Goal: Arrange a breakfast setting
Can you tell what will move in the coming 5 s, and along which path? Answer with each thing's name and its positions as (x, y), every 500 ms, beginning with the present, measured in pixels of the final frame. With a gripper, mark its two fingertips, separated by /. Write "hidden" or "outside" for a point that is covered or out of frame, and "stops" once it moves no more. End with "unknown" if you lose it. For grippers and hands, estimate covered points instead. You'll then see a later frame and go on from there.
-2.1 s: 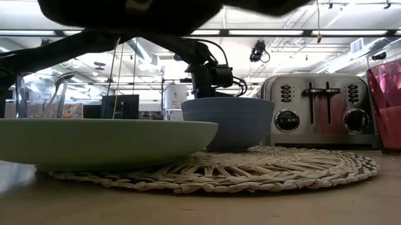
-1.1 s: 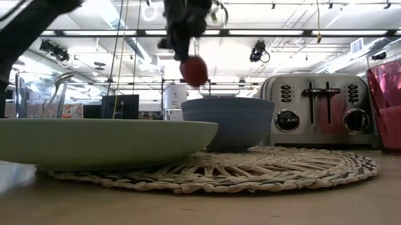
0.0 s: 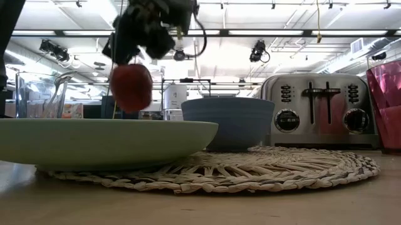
red apple: (131, 88) (138, 117) (141, 124) (144, 124) (163, 127) (166, 130) (168, 131) (169, 131) (160, 130) (152, 130) (151, 127)
robot's left gripper: (115, 65)/(116, 63) (124, 96)/(125, 95) (127, 104)/(128, 103) (126, 105)/(132, 102) (141, 95)/(151, 88) (169, 101)/(177, 94) (196, 100)/(190, 97) (197, 122)/(193, 120) (187, 135)/(184, 135) (171, 135)/(170, 135) (171, 128)/(171, 128)

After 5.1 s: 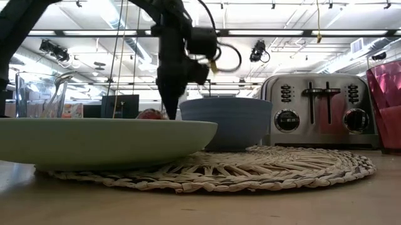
red apple: (151, 126) (160, 96) (161, 112) (155, 122) (146, 123) stops
pink translucent cup: (396, 107) (396, 107) (396, 107) (396, 107) (396, 107) (396, 107) (396, 107) (396, 107) (391, 103) (330, 76) (247, 54)
robot's left gripper: (172, 120)/(172, 120) (178, 79)/(178, 79) (177, 94)/(178, 93) (176, 104)/(176, 103) (173, 105)/(175, 103) (181, 73)/(185, 67) (168, 15)/outside outside outside outside outside
robot's right gripper: outside outside outside outside outside outside (315, 15)/(320, 30) (382, 67)/(392, 69) (392, 84)/(395, 84) (334, 29)/(334, 30) (259, 37)/(259, 37)

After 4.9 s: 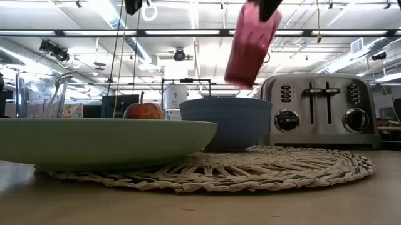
pink translucent cup: (251, 45) (238, 85) (238, 105) (242, 110) (244, 112) stops
robot's left gripper: outside outside outside outside outside (91, 38)/(99, 29) (100, 53)/(113, 50) (76, 58)/(92, 60) (84, 68)/(100, 72) (73, 66)/(87, 69) (68, 71)/(79, 72)
robot's right gripper: (264, 23)/(264, 23) (247, 74)/(247, 74) (246, 88)/(245, 88) (254, 96)/(253, 97) (259, 84)/(253, 85) (249, 32)/(249, 37) (255, 17)/(255, 23) (261, 17)/(260, 23) (271, 21)/(267, 26) (277, 22)/(273, 28) (277, 22)/(273, 28)

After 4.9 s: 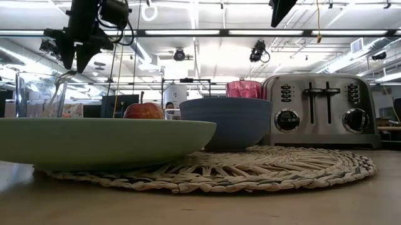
metal spoon: (51, 103) (52, 103) (52, 103) (52, 103) (54, 102) (54, 102) (54, 102) (55, 102) (54, 98) (53, 95) (53, 95)
robot's left gripper: (67, 70)/(79, 73) (73, 70)/(81, 67) (73, 68)/(80, 68) (68, 70)/(78, 72) (73, 72)/(82, 71) (74, 69)/(82, 67) (79, 62)/(88, 61) (65, 75)/(77, 78) (69, 75)/(79, 74) (77, 65)/(82, 62) (92, 43)/(101, 39)

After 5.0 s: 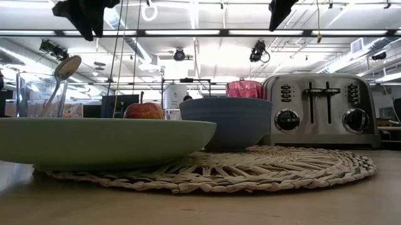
robot's left gripper: (92, 43)/(101, 39) (95, 39)/(105, 37) (98, 49)/(104, 49) (77, 57)/(83, 57) (67, 67)/(73, 70) (71, 70)/(78, 73) (72, 69)/(82, 73) (66, 77)/(78, 83) (71, 76)/(84, 82) (70, 80)/(82, 86) (73, 82)/(79, 85)
robot's right gripper: (273, 27)/(271, 32) (268, 32)/(268, 36) (269, 33)/(270, 37) (268, 33)/(269, 37) (266, 32)/(268, 37) (263, 31)/(266, 36) stops

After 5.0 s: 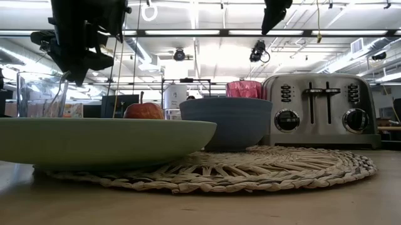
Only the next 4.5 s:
metal spoon: (54, 100) (54, 98) (53, 96) (53, 94) (56, 87) (55, 67) (87, 19) hidden hidden hidden
robot's left gripper: (73, 82)/(79, 85) (71, 81)/(77, 84) (72, 82)/(74, 83) (72, 77)/(74, 78) (84, 67)/(85, 68) (92, 56)/(93, 57) (116, 14)/(116, 13) outside outside outside
robot's right gripper: (263, 30)/(263, 35) (263, 31)/(263, 35) (263, 28)/(262, 30) (262, 12)/(262, 14) (264, 11)/(264, 12) (264, 11)/(264, 13) (268, 10)/(268, 16) outside/(269, 10) outside outside

